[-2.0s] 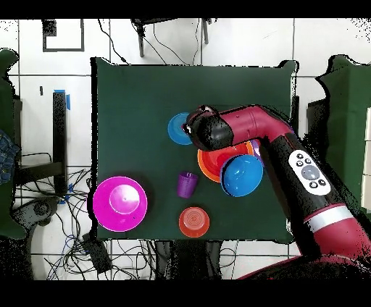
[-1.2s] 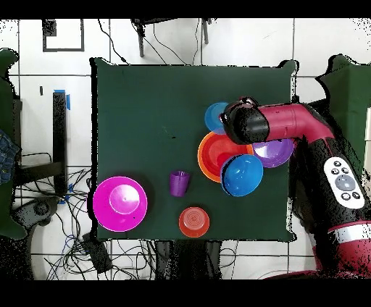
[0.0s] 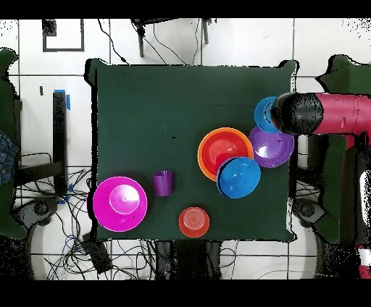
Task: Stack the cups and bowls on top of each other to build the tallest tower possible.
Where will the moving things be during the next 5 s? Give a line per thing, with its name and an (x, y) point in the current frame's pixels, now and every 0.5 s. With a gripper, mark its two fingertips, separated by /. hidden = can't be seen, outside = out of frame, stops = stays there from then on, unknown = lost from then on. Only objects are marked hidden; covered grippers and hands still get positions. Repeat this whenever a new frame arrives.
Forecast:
small translucent blue bowl: (272, 114) (284, 119) (284, 122) (274, 123) (264, 122) (255, 120) (253, 120) (255, 119) (259, 117) (267, 111) (262, 107)
purple bowl: (271, 145) (271, 145) (271, 145) (271, 144) (272, 139) (276, 138) stops
purple cup: (163, 182) (169, 182) (174, 183) (175, 183) (172, 182) stops
gripper: (295, 107)/(295, 107) (307, 112)/(307, 112) (303, 116)/(303, 116) (288, 113)/(288, 113) (276, 111)/(276, 111) (269, 111)/(269, 111) (269, 112)/(269, 112) (269, 111)/(269, 111) (278, 106)/(278, 106) (287, 100)/(287, 100) (277, 99)/(277, 99)

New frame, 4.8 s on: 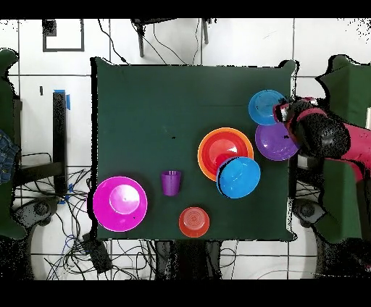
small translucent blue bowl: (266, 107) (253, 109) (236, 124) (234, 132) (236, 131) (244, 134) (254, 131) (256, 133) (257, 133) (261, 132) (276, 134)
gripper: (285, 98)/(285, 98) (264, 103)/(264, 103) (250, 117)/(250, 117) (247, 127)/(247, 127) (251, 128)/(251, 128) (259, 127)/(259, 127) (270, 126)/(270, 126) (271, 128)/(271, 128) (271, 128)/(271, 128) (267, 130)/(277, 128) (267, 132)/(278, 129)

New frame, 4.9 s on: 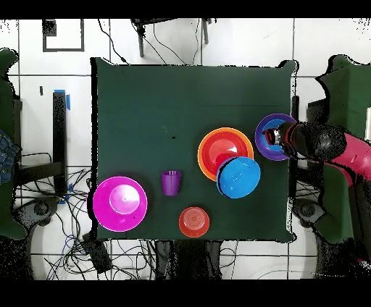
small translucent blue bowl: (277, 134) (276, 134) (276, 134) (275, 134) (275, 134) (273, 138) (272, 138) (274, 140) (278, 138) (286, 136) (295, 137)
purple bowl: (277, 137) (277, 137) (277, 137) (277, 137) (277, 137) (277, 137) (278, 136) (280, 136) (282, 137) (288, 133) (297, 134)
gripper: (267, 132)/(278, 129) (267, 132)/(278, 130) (267, 132)/(278, 130) (263, 136)/(273, 133) (253, 144)/(263, 142) (253, 147)/(263, 145) (257, 150)/(267, 147) (261, 153)/(271, 150) (264, 155)/(274, 152) (272, 148)/(277, 146) (280, 144)/(280, 144)

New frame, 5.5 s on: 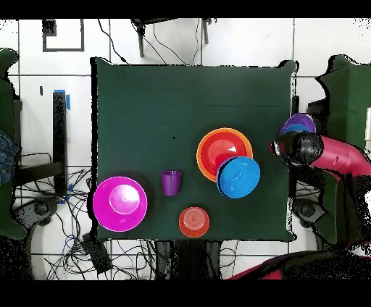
small translucent blue bowl: (297, 138) (286, 139) (285, 142) (291, 142) (300, 146) (291, 154) (267, 159) (258, 159) (251, 165) (247, 165) (247, 163)
purple bowl: (298, 136) (288, 137) (287, 140) (293, 140) (302, 143) (294, 151) (270, 156) (262, 155) (255, 161) (252, 161) (253, 159)
gripper: (281, 145)/(282, 145) (276, 148)/(276, 147) (269, 150)/(270, 150) (278, 148)/(279, 148) (289, 149)/(290, 149) (269, 157)/(270, 157) (247, 163)/(248, 163) (238, 161)/(239, 161) (234, 164)/(235, 164) (229, 172)/(230, 172) (228, 172)/(228, 172)

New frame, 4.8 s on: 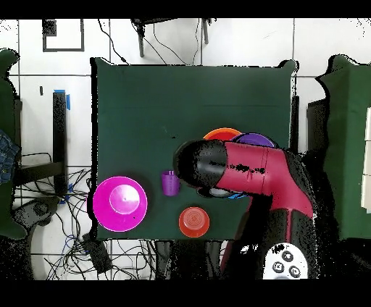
small translucent blue bowl: (248, 162) (247, 165) (247, 169) (245, 172) (240, 175) (235, 178) (237, 180) (238, 180) (240, 169) (237, 164) (236, 162)
purple bowl: (253, 158) (252, 160) (252, 165) (250, 168) (246, 171) (241, 175) (241, 178) (242, 177) (243, 167) (241, 161) (240, 160)
large blue bowl: (238, 177) (238, 177) hidden hidden hidden hidden hidden hidden (242, 168) (240, 162) (239, 161)
gripper: (228, 173)/(229, 173) (227, 172)/(228, 172) (227, 176)/(228, 176) (226, 177)/(226, 177) (221, 179)/(222, 179) (218, 183)/(219, 183) (219, 185)/(219, 185) (220, 185)/(221, 185) (221, 173)/(221, 173) (218, 166)/(218, 166) (217, 165)/(218, 165)

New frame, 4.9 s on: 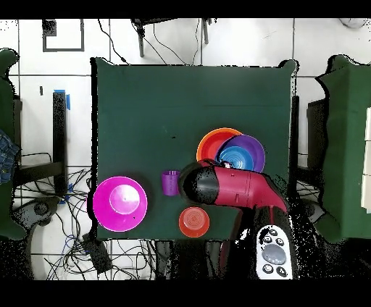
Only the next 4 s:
small translucent blue bowl: (236, 162) (234, 162) (229, 156) (222, 151) (224, 151) (233, 152) (237, 153) (236, 155) (232, 151)
purple bowl: (240, 160) (239, 159) (233, 153) (228, 149) (229, 148) (237, 150) (241, 152) (241, 153) (237, 148)
large blue bowl: (239, 161) (238, 161) (232, 155) (226, 150) (228, 149) (236, 151) (239, 153) (239, 154) (236, 149)
gripper: (217, 165)/(218, 165) (217, 165)/(217, 165) (213, 163)/(214, 163) (206, 157)/(206, 157) (205, 156)/(206, 156) (212, 153)/(213, 153) (218, 154)/(218, 154) stops

